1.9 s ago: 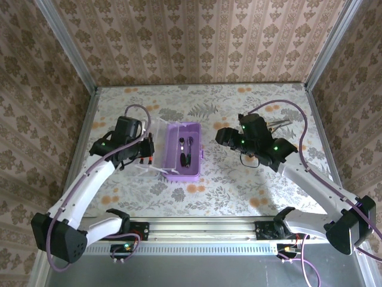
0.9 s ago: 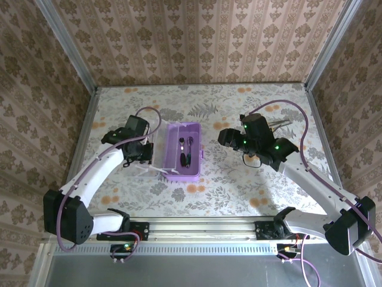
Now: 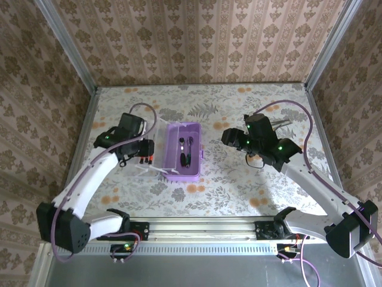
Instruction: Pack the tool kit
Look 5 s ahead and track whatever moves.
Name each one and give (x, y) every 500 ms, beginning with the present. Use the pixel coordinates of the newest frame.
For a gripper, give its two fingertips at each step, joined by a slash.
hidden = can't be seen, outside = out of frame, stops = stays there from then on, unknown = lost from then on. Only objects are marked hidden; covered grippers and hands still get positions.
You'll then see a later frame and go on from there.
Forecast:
file with yellow and black handle: (263, 148) (263, 148) (263, 148) (263, 148) (260, 147) (249, 143) (239, 140) (223, 138) (188, 141) (165, 144) (159, 146)
robot's left gripper: (139, 148)/(150, 148) (131, 155)/(151, 153) (163, 163)/(180, 163) (155, 154)/(172, 155) (155, 154)/(174, 155) (159, 152)/(178, 153) (164, 145)/(183, 147) (128, 153)/(147, 147) (121, 164)/(140, 155) stops
robot's right gripper: (225, 136)/(237, 140) (251, 138)/(264, 144) (258, 146)/(269, 151) (256, 147)/(262, 151) (259, 149)/(262, 151) (263, 156)/(265, 157) (257, 149)/(259, 150) (217, 138)/(219, 138) (173, 140)/(175, 140) (163, 147)/(165, 147) (159, 147)/(165, 148)

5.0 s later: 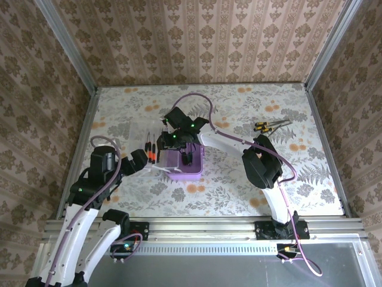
file with yellow and black handle: (159, 146) hidden hidden hidden hidden hidden (270, 135) (271, 136) (273, 139) (277, 144) (279, 139)
robot's left gripper: (123, 163)/(143, 155) (126, 161)/(145, 153) (136, 145)/(152, 137) (145, 132)/(159, 124) (149, 133)/(163, 124) (151, 135)/(165, 127) (152, 136)/(165, 127) (152, 135)/(165, 127) (149, 137)/(162, 129) (142, 148)/(156, 140) (140, 151)/(154, 142)
robot's right gripper: (159, 147)/(165, 148) (160, 143)/(167, 144) (209, 132)/(221, 135) (239, 136)/(250, 141) (246, 135)/(257, 141) (249, 133)/(259, 139) (260, 136)/(268, 141) (262, 137)/(268, 140) (268, 144)/(271, 146) (270, 149)/(273, 150) (274, 143)/(276, 144)

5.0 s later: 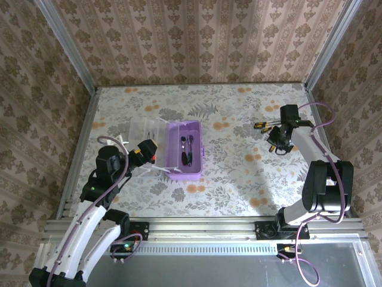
file with yellow and black handle: (279, 139) (266, 131) (227, 131) (181, 138) (164, 146) (159, 150) stops
robot's left gripper: (140, 151)/(154, 143) (139, 151)/(153, 143) (126, 162)/(141, 150) (115, 169)/(129, 154) (114, 170)/(129, 155) (114, 170)/(129, 155) (115, 170)/(130, 155) (128, 159)/(141, 146) (165, 154)/(179, 150) (163, 151)/(177, 148) (160, 153)/(174, 149)
robot's right gripper: (274, 143)/(276, 144) (272, 133)/(274, 134) (225, 140)/(227, 140) (178, 145)/(180, 145) (164, 154)/(166, 154) (158, 153)/(163, 155) (159, 152)/(165, 154) (195, 136)/(202, 138) (265, 129)/(273, 135) (270, 132)/(277, 137) (271, 136)/(275, 138)

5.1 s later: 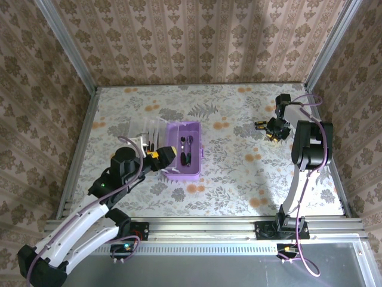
file with yellow and black handle: (279, 128) (280, 126) (281, 123) (274, 121) (245, 124) (210, 136) (187, 146) (180, 146) (172, 145) (163, 148) (160, 149)
robot's left gripper: (160, 153)/(174, 149) (158, 154)/(173, 150) (157, 153)/(172, 150) (155, 153)/(171, 149) (137, 157)/(154, 148) (120, 166)/(134, 152) (120, 167)/(134, 152) (119, 168)/(133, 152) stops
robot's right gripper: (271, 136)/(275, 138) (274, 137)/(276, 138) (275, 132)/(277, 134) (273, 129)/(275, 130) (240, 133)/(242, 134) (205, 148)/(207, 149) (185, 155)/(186, 156) (175, 152)/(177, 152) (172, 155)/(174, 156) (162, 159)/(164, 159) (157, 157)/(164, 159)

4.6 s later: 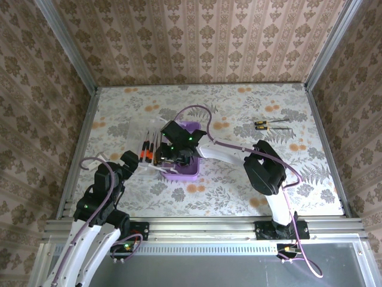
purple toolbox with clear lid and tray: (165, 149) (165, 149) (167, 148) (176, 143) stops
orange and black screwdriver: (147, 148) (147, 148) (150, 147) (160, 142) (163, 141) stops
orange and black screwdriver: (143, 148) (143, 148) (146, 147) (156, 143) (159, 142) stops
orange and black screwdriver: (151, 149) (151, 149) (153, 148) (164, 143) (168, 142) stops
black-handled ratchet: (182, 152) (182, 152) (184, 151) (191, 145) (195, 143) stops
green and black ratchet: (189, 152) (189, 152) (190, 150) (198, 144) (201, 142) stops
file with yellow and black handle: (156, 149) (156, 149) (158, 148) (167, 143) (171, 142) stops
file with yellow and black handle: (161, 148) (160, 149) (162, 148) (171, 142) stops
file with yellow and black handle: (273, 128) (273, 128) (273, 128) hidden (273, 128) (273, 128) (273, 128) (276, 127) (278, 127) (279, 128) (282, 132)
robot's left gripper: (119, 170)/(132, 154) (119, 170)/(132, 154) (129, 166)/(141, 152) (153, 159)/(169, 151) (151, 157)/(166, 150) (150, 159)/(165, 152) (148, 160)/(163, 153) stops
robot's right gripper: (158, 159)/(164, 160) (159, 152)/(166, 154) (215, 134)/(223, 137) (246, 129)/(254, 133) (249, 123)/(257, 128) (258, 118)/(266, 124) (259, 127)/(267, 133) (266, 133)/(273, 139) (266, 131)/(273, 137) (269, 133)/(273, 136) (275, 140)/(277, 142)

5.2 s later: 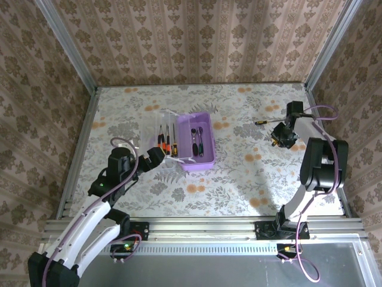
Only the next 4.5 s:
file with yellow and black handle: (284, 134) (265, 136) (228, 140) (198, 139) (181, 137) (178, 141) stops
robot's left gripper: (147, 159)/(162, 151) (137, 162)/(153, 152) (126, 166)/(138, 151) (122, 169)/(133, 152) (119, 171)/(130, 154) (119, 171)/(130, 154) (122, 169)/(134, 152) (154, 145)/(169, 138) (152, 146)/(167, 142) (150, 147)/(166, 144)
robot's right gripper: (275, 140)/(277, 142) (259, 144)/(261, 146) (224, 150)/(226, 151) (196, 151)/(198, 152) (180, 148)/(183, 149) (176, 150)/(183, 151) (185, 133)/(193, 135) (246, 117)/(257, 124) (258, 117)/(267, 124) (265, 122)/(272, 128)

